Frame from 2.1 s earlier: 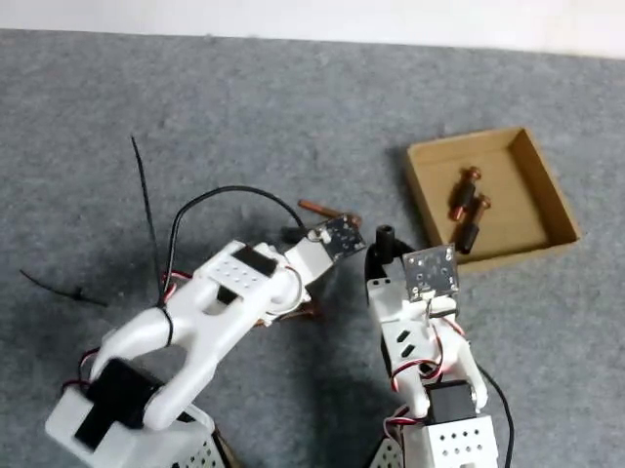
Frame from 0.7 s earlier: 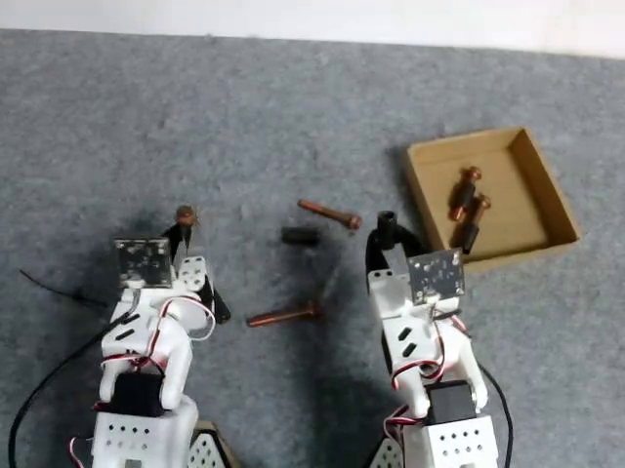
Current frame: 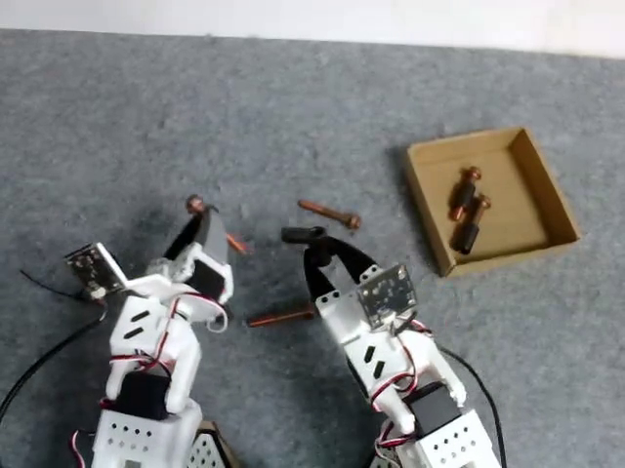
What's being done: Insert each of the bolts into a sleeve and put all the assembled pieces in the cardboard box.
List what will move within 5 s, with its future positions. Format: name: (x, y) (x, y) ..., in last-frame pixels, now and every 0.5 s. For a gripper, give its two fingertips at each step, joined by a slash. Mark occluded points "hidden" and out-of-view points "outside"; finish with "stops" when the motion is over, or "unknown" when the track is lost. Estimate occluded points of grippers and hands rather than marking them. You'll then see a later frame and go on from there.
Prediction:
copper bolt: (219, 226) (238, 230) (254, 235) (249, 228) (256, 232) (267, 240) (282, 252) (305, 272) (311, 276) (327, 269) (372, 239)
black sleeve: (319, 246) (306, 266) (303, 270) (303, 270) (304, 272) (305, 274) (306, 276) (307, 276) (306, 274) (322, 264) (371, 234)
left gripper: (202, 212)/(213, 208) (220, 217)/(229, 210) (236, 221)/(246, 215) (229, 214)/(240, 207) (236, 218)/(247, 211) (248, 225)/(259, 219) (264, 238)/(275, 232) (283, 259)/(314, 256) (263, 250)/(318, 240) (227, 225)/(253, 209) (213, 212)/(221, 208)
right gripper: (309, 251)/(329, 241) (297, 272)/(315, 257) (295, 277)/(312, 260) (295, 277)/(312, 260) (296, 278)/(313, 261) (296, 280)/(314, 262) (297, 281)/(315, 263) (298, 281)/(315, 264) (298, 280)/(315, 264) (312, 267)/(330, 252) (360, 234)/(381, 224)

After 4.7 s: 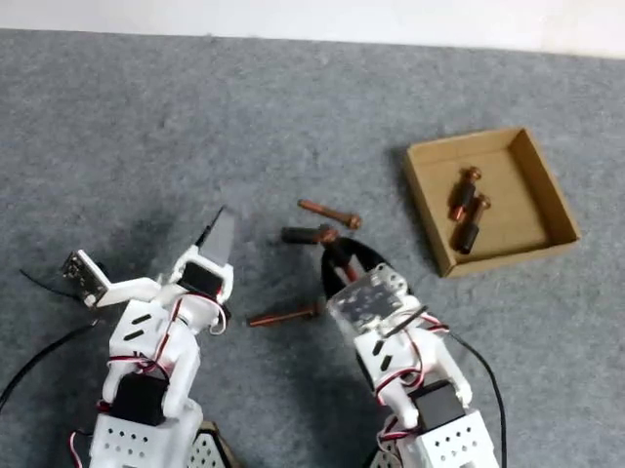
copper bolt: (341, 258) (394, 226) (436, 195) (480, 205) hidden hidden (491, 214) stops
black sleeve: (337, 253) (394, 222) (436, 192) (479, 204) hidden hidden (498, 223) stops
left gripper: (218, 214)/(226, 207) (209, 210)/(218, 210) (209, 209)/(218, 209) (209, 209)/(218, 209) (209, 209)/(218, 209) (197, 207)/(206, 207) (183, 205)/(191, 205) (166, 202)/(175, 202) stops
right gripper: (326, 254)/(345, 241) (382, 220)/(405, 214) (424, 194)/(447, 196) (472, 199)/(486, 213) (478, 203)/(505, 224) (421, 216)/(454, 226) (353, 231)/(386, 228) (308, 246)/(340, 231) (294, 249)/(326, 229) stops

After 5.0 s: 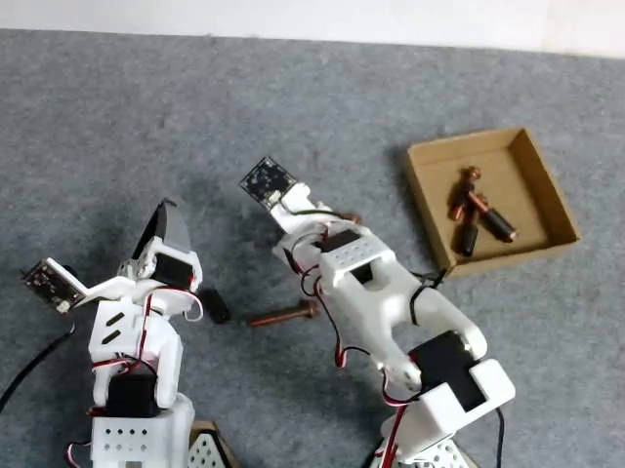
right gripper: (294, 253)/(324, 228) (296, 257)/(321, 230) (298, 262)/(319, 233) (303, 269)/(319, 238) (305, 270)/(319, 239) (305, 268)/(319, 238) (306, 273)/(326, 246) (308, 280)/(331, 254) (304, 267)/(331, 238) (299, 248)/(323, 213) (299, 249)/(308, 216)

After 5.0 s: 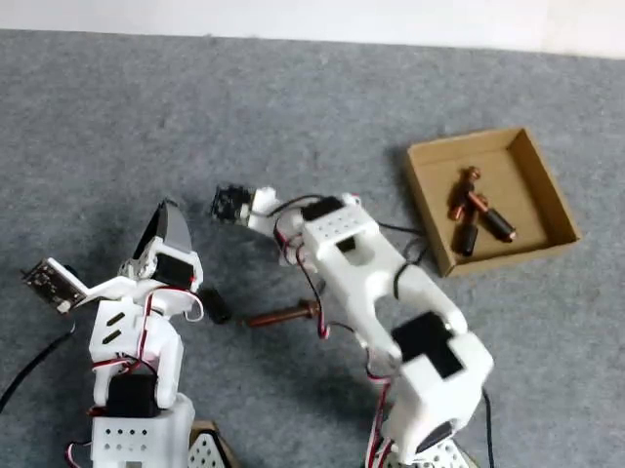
left gripper: (163, 202)/(172, 202) (163, 202)/(172, 202) (163, 202)/(172, 202) (163, 202)/(172, 202) (163, 202)/(172, 202) (174, 207)/(182, 207) (226, 234)/(236, 235) (240, 267)/(249, 270) (248, 281)/(260, 294) (255, 288)/(270, 313) (262, 293)/(277, 321)
right gripper: (299, 249)/(308, 216) (302, 247)/(308, 220) (302, 242)/(308, 223) (312, 222)/(326, 207) (363, 236)/(383, 227) (382, 266)/(403, 260) (385, 251)/(407, 245) (386, 245)/(409, 239) stops

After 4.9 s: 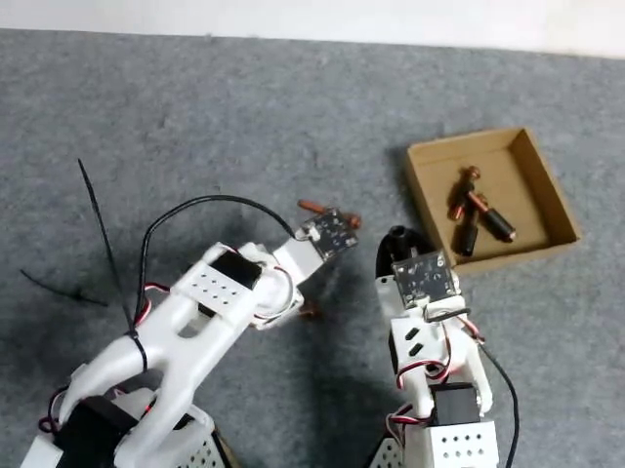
copper bolt: (284, 315) (284, 315) (286, 325) (287, 337) (283, 350) (279, 355) (279, 355) (280, 355) (281, 356) hidden hidden
left gripper: (262, 292)/(277, 321) (263, 297)/(277, 322) (266, 308)/(277, 331) (269, 319)/(277, 341) (269, 323)/(274, 345) (264, 318)/(270, 343) (262, 328)/(265, 356) (264, 338)/(266, 365) (267, 341)/(268, 364) (267, 343)/(267, 361) (266, 344)/(266, 357)

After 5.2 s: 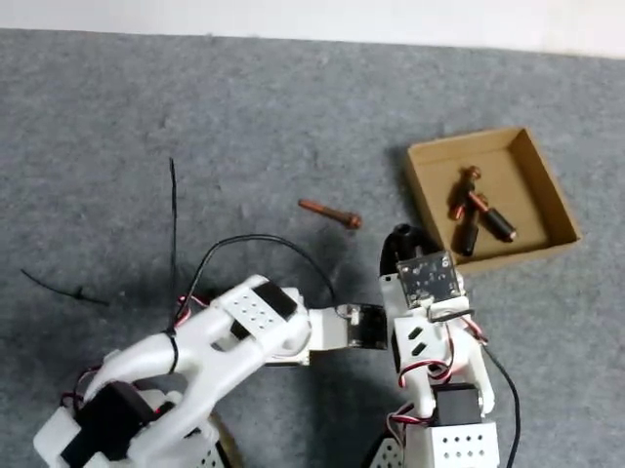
black sleeve: (404, 241) (402, 242) (386, 246) (362, 254) (341, 262) (327, 269) (324, 272) (324, 272) (316, 277) stops
copper bolt: hidden hidden (233, 238) (240, 235) (251, 229) (268, 228) (287, 231) (287, 231) (287, 232) (288, 237) (289, 242)
left gripper: (266, 344)/(266, 356) (248, 279)/(256, 288) (236, 234)/(250, 241) (237, 222)/(253, 225) (246, 223)/(261, 220) (260, 224)/(275, 217) (278, 224)/(294, 218) (278, 224)/(294, 218) (278, 225)/(294, 220) (278, 229)/(294, 223) (278, 233)/(294, 228)
right gripper: (391, 238)/(415, 232) (389, 239)/(413, 233) (372, 244)/(395, 235) (349, 252)/(370, 240) (328, 261)/(348, 248) (314, 268)/(334, 254) (311, 271)/(331, 256) (311, 271)/(331, 256) (303, 277)/(323, 261) stops

